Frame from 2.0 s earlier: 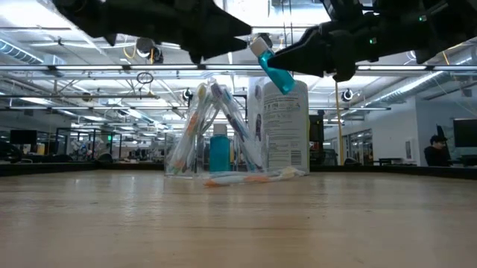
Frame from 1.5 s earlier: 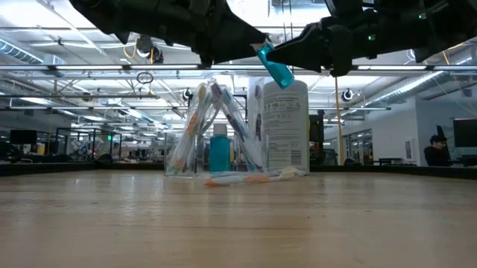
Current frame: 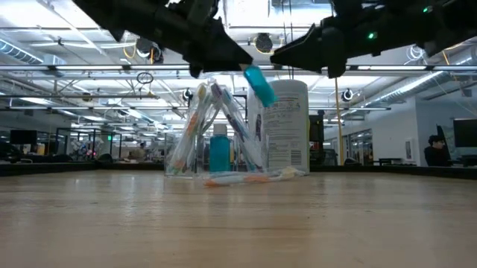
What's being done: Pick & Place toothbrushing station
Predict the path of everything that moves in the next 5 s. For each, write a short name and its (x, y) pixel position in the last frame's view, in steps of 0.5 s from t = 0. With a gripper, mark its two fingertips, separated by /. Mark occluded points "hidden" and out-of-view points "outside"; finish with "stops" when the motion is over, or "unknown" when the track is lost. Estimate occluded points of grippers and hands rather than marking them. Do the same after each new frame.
blue mouthwash bottle: (258, 82) (236, 96) (214, 111) (207, 122) (210, 130) (210, 137) (210, 146) (212, 149) stops
robot's left gripper: (249, 65)/(252, 60) (212, 56)/(217, 49) (197, 82)/(205, 77) (200, 102)/(208, 98) (203, 113)/(211, 109) (206, 119)/(214, 116) (206, 122)/(213, 121) (208, 119)/(216, 117) (210, 68)/(215, 63) stops
robot's right gripper: (272, 59)/(276, 54) (279, 46)/(283, 41) (279, 48)/(283, 43) (279, 50)/(283, 45) (278, 51)/(283, 46) (279, 53)/(283, 47) (279, 53)/(283, 47) (279, 53)/(283, 48) (294, 126)/(298, 126) (303, 143)/(310, 147) (298, 158)/(308, 162)

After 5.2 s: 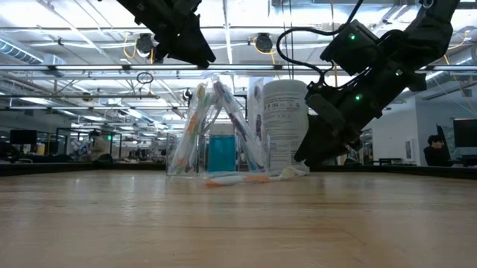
wrapped orange and white toothbrush: (253, 178) (257, 178) (255, 178) (251, 178) (247, 179) (244, 179) (243, 179) (241, 179) (241, 179) (241, 179) (239, 172)
robot's left gripper: (209, 65)/(214, 60) (209, 65)/(214, 60) (209, 65)/(214, 60) (209, 65)/(214, 60) (209, 65)/(214, 60) (209, 65)/(214, 60) (210, 65)/(215, 59) (211, 58)/(213, 47) (210, 111)/(212, 101) (214, 174)/(221, 168) (208, 194)/(213, 193)
robot's right gripper: (298, 158)/(308, 163) (297, 174)/(306, 177) (291, 173)/(296, 176) (281, 163)/(288, 168) (284, 167)/(290, 171) (287, 170)/(288, 170) (284, 166)/(284, 166) stops

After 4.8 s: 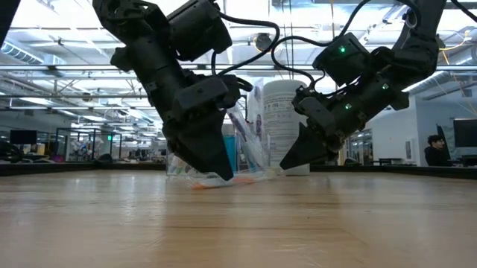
wrapped orange and white toothbrush: (241, 179) (237, 161) (233, 143) (234, 98) (234, 54) (235, 18) (237, 19) (250, 25) (263, 31) (270, 48) (261, 101)
robot's left gripper: (214, 191)/(222, 188) (209, 193)/(211, 192) (207, 151)/(208, 150) (207, 41)/(207, 40) (217, 30)/(217, 29) (220, 28)/(220, 28) (219, 30)/(220, 29) (219, 33)/(220, 29) (210, 49)/(211, 43) (205, 59)/(209, 59) (205, 66)/(209, 65)
robot's right gripper: (284, 166)/(284, 166) (269, 144)/(272, 148) (266, 79)/(268, 89) (280, 30)/(276, 43) (252, 14)/(254, 33) outside/(238, 13) (238, 3)/(238, 6) (234, 9)/(234, 10) (244, 33)/(244, 34) (267, 37)/(267, 38) (256, 91)/(256, 91)

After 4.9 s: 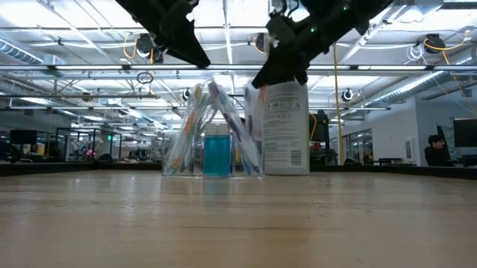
wrapped orange and white toothbrush: (261, 97) (262, 116) (263, 117) (265, 118) (262, 117) stops
robot's left gripper: (206, 66)/(209, 64) (204, 68)/(207, 67) (204, 68)/(207, 67) (202, 71)/(205, 69) (201, 72)/(204, 70) (201, 71)/(204, 70) (198, 71)/(201, 69) (158, 29)/(160, 23) (135, 19)/(133, 12) (120, 36)/(117, 28) (121, 54)/(117, 46)
robot's right gripper: (256, 83)/(257, 83) (258, 105)/(258, 105) (258, 111)/(262, 115) (257, 82)/(261, 88) (259, 101)/(259, 102) (256, 112)/(257, 113) (262, 109)/(266, 112) (316, 61)/(315, 66) (358, 42)/(350, 50) (384, 36)/(372, 46) (387, 43)/(374, 53)

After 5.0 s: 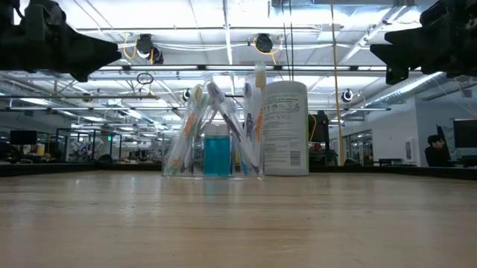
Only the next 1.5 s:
robot's right gripper: (387, 43)/(374, 53) (386, 57)/(373, 67) (386, 69)/(374, 78) (386, 69)/(374, 77)

